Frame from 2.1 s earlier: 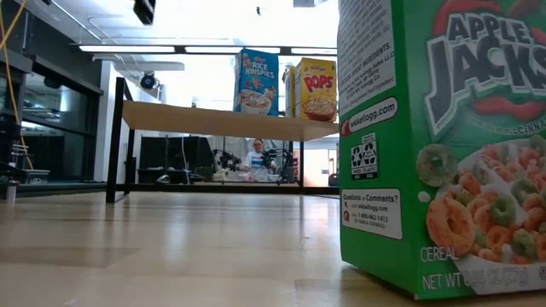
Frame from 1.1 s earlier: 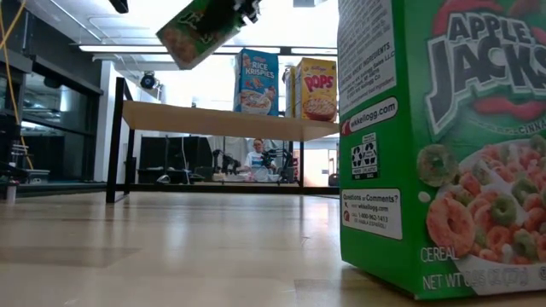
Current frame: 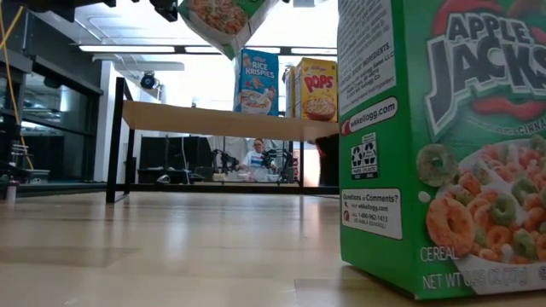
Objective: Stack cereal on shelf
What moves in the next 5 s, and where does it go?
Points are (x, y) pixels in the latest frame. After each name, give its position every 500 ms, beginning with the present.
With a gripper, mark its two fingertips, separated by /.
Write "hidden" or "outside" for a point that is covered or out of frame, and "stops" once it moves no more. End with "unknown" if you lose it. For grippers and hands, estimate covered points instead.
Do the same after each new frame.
green Apple Jacks cereal box: (232, 10) (228, 9) (224, 9) (224, 7) (224, 5) (218, 3) (207, 15) (196, 12) (197, 57) (203, 84) (200, 84)
robot's left gripper: outside outside (235, 22)/outside (232, 16)/outside (213, 12)/outside (209, 10)/outside (194, 20)/(189, 9) (184, 14)/(189, 7) (187, 64)/(191, 57) (192, 90)/(197, 84) (189, 95)/(194, 89)
robot's right gripper: (244, 1)/(246, 17) outside/(244, 15) outside/(237, 16) outside/(241, 18) outside/(255, 10) outside/(261, 2) outside outside outside stops

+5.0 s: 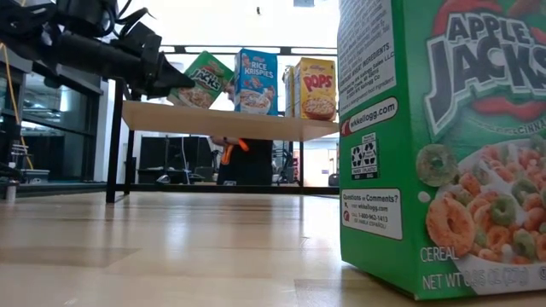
green Apple Jacks cereal box: (200, 84) (196, 82) (190, 81) (186, 79) stops
robot's left gripper: (189, 95)/(194, 89) (185, 100)/(189, 95) (183, 101)/(188, 95) (179, 93)/(183, 85) (175, 88)/(179, 79) (171, 82)/(175, 73) (163, 78)/(166, 68) (145, 50)/(143, 34) (137, 8)/outside outside outside

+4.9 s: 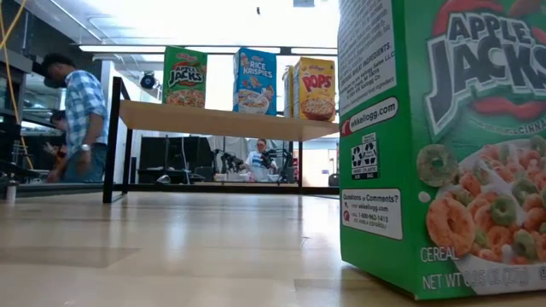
green Apple Jacks cereal box: (456, 136) (456, 136) (457, 138) (452, 138) (446, 137) (446, 136) (445, 137) (445, 138) (445, 139) (439, 138) (429, 134)
robot's right gripper: outside outside outside outside/(428, 14) outside/(418, 6) outside/(391, 4) outside/(390, 14) outside/(398, 29) outside/(380, 33) outside/(392, 30) outside/(379, 45)

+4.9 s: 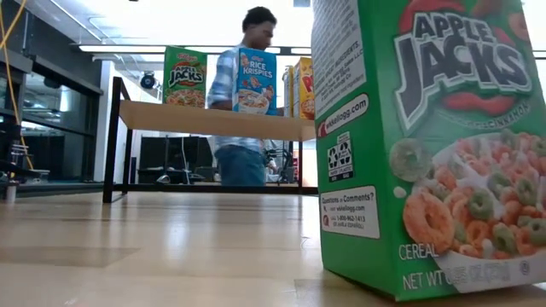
green Apple Jacks cereal box: (428, 134) (432, 136) (425, 136) (423, 136) (425, 136) (420, 136) (420, 136) (374, 112) (293, 70) (211, 29) (199, 40)
robot's right gripper: outside/(379, 45) outside/(383, 37) outside/(369, 12) outside/(369, 35) outside/(338, 28) outside/(340, 29) (455, 39)/(369, 81) (458, 33)/(378, 79) outside/(325, 19) outside (211, 41)/(212, 38)

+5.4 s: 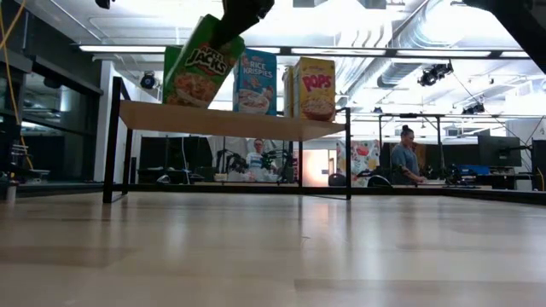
green Apple Jacks cereal box: (205, 61) (204, 61) (205, 42) (211, 44) (218, 49) (230, 48) (218, 44) (207, 39) (199, 38) (193, 35) (185, 17)
robot's left gripper: outside outside outside (200, 15)/(194, 5) (204, 19)/(195, 2) (212, 34)/(207, 22) (200, 21)/(189, 4) (199, 27)/(193, 16) (199, 25)/(194, 19) (191, 35)/(189, 33) outside
robot's right gripper: (216, 51)/(215, 51) (215, 52)/(215, 53) (220, 31)/(218, 34) (232, 25)/(229, 30) (233, 30)/(230, 34) (231, 28)/(228, 33) (216, 18)/(217, 25) (204, 8)/(206, 16) (205, 8)/(206, 16) outside outside/(294, 8)

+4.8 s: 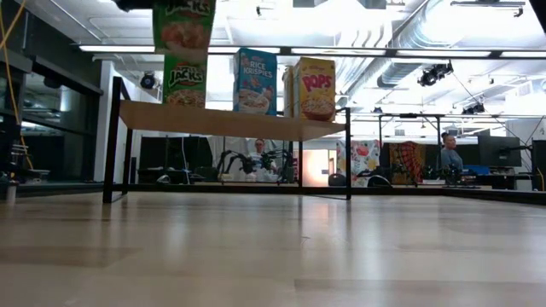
green Apple Jacks cereal box: (184, 15) (186, 19) (193, 48) (194, 63) (189, 67) stops
robot's left gripper: (182, 4)/(183, 0) (181, 13)/(182, 7) (190, 41)/(190, 35) (189, 56)/(191, 53) (184, 61)/(187, 58) (184, 59)/(188, 56) (181, 49)/(187, 45) (182, 41)/(189, 37) (187, 26)/(194, 19) outside outside
robot's right gripper: outside (325, 28)/(321, 35) (345, 26)/(345, 37) (327, 16)/(327, 28) (321, 37)/(323, 44) (317, 53)/(320, 57) (316, 53)/(319, 56) (315, 52)/(319, 55) (315, 52)/(318, 55) (314, 50)/(317, 54) (310, 45)/(314, 49)

